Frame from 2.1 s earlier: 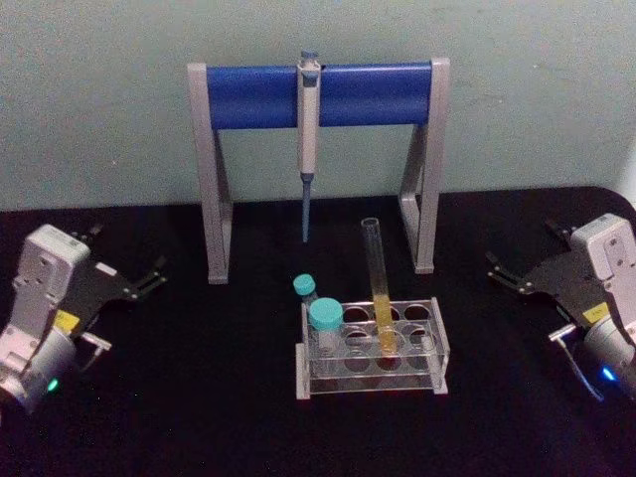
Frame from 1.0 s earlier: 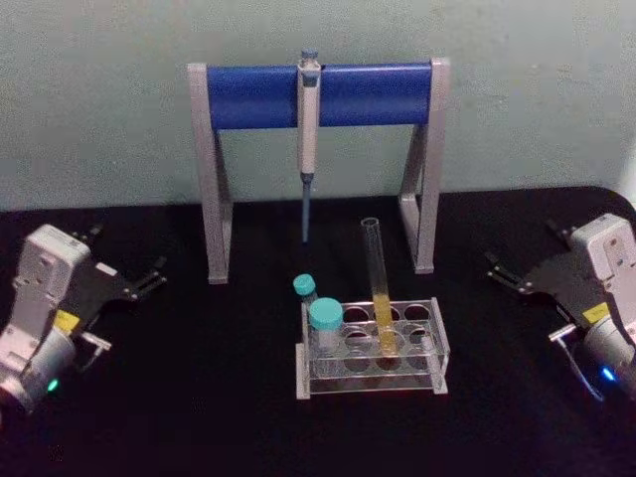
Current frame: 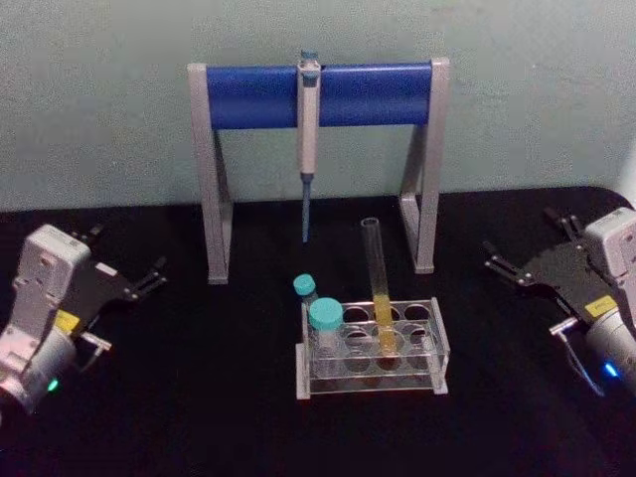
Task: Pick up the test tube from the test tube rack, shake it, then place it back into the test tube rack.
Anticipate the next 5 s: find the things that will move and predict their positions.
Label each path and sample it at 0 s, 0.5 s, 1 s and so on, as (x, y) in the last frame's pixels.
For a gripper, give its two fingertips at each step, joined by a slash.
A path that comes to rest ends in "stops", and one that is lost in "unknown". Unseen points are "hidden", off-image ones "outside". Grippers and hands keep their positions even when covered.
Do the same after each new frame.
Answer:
robot's right gripper: (490, 243)/(548, 211) (454, 238)/(510, 200) (403, 251)/(451, 206) (374, 262)/(417, 218) (364, 262)/(405, 223) (357, 267)/(397, 230) (356, 269)/(396, 232) (356, 269)/(396, 232) (363, 262)/(388, 237) (372, 254)/(382, 245) (372, 254)/(382, 245)

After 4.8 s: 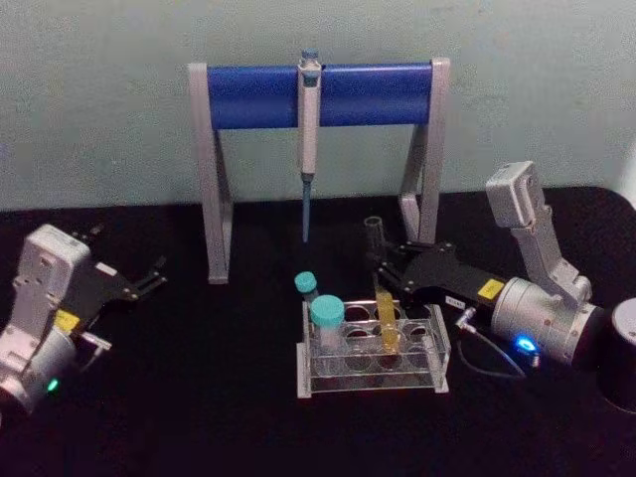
glass test tube with yellow liquid: (383, 289) (388, 270) (394, 251) (406, 221) (403, 228) (399, 235) (427, 221) (443, 208) (403, 222) (428, 248) (430, 224)
robot's right gripper: (372, 254)/(382, 245) (374, 252)/(384, 243) (387, 222)/(397, 213) (417, 175)/(429, 166) (400, 180)/(411, 170) (399, 204)/(409, 193) (443, 212)/(453, 200) (442, 176)/(454, 167) (406, 189)/(416, 179) (431, 218)/(439, 206) (446, 195)/(457, 183)

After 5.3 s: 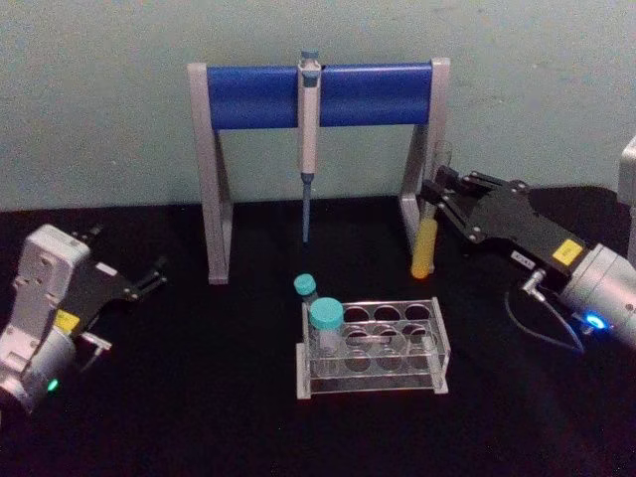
glass test tube with yellow liquid: (431, 210) (414, 230) (441, 237) (439, 215) (418, 225) (424, 237) (414, 242) (401, 249) (397, 254) (393, 260) (390, 268)
robot's right gripper: (431, 181)/(442, 171) (414, 202)/(422, 190) (447, 208)/(457, 196) (438, 182)/(449, 171) (420, 197)/(429, 186) (424, 207)/(432, 195) (413, 211)/(422, 200) (399, 222)/(408, 211) (395, 226)/(403, 215) (390, 232)/(399, 221) (386, 240)/(395, 230)

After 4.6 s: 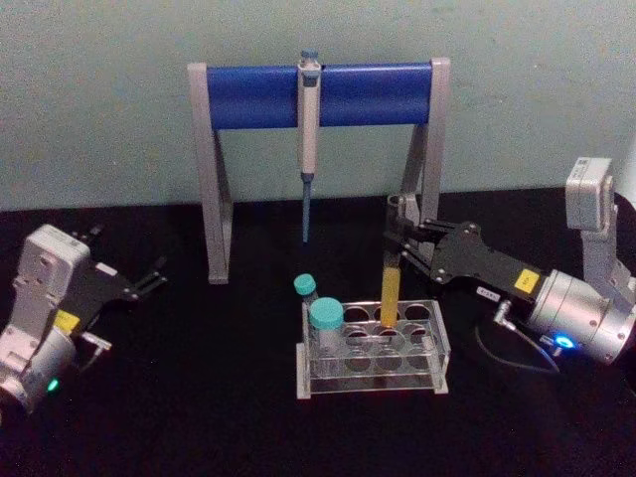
glass test tube with yellow liquid: (392, 261) (390, 270) (388, 278) (386, 285) (386, 291) (385, 293) (385, 294) (380, 293) stops
robot's right gripper: (389, 233)/(398, 222) (386, 242)/(394, 231) (383, 250)/(391, 239) (381, 256)/(389, 245) (379, 263)/(387, 252) (378, 266)/(386, 255) (377, 266)/(385, 255) (376, 268)/(386, 255) (367, 277)/(391, 245) (364, 284)/(397, 240) (412, 224)/(461, 190)

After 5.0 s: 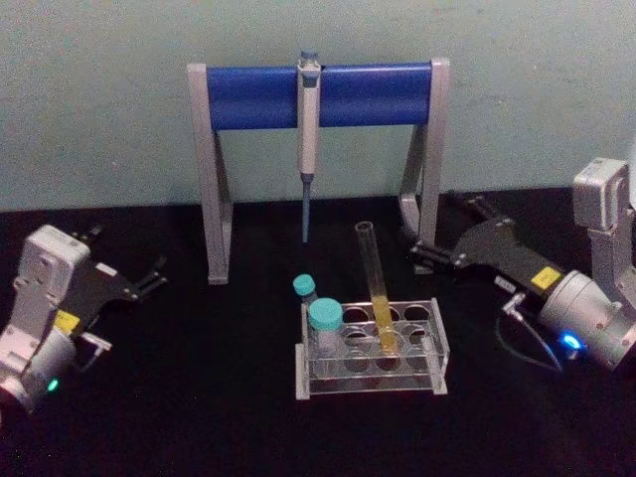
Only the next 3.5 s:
robot's right gripper: (412, 224)/(461, 190) (462, 238)/(520, 215) (463, 255)/(520, 234) stops

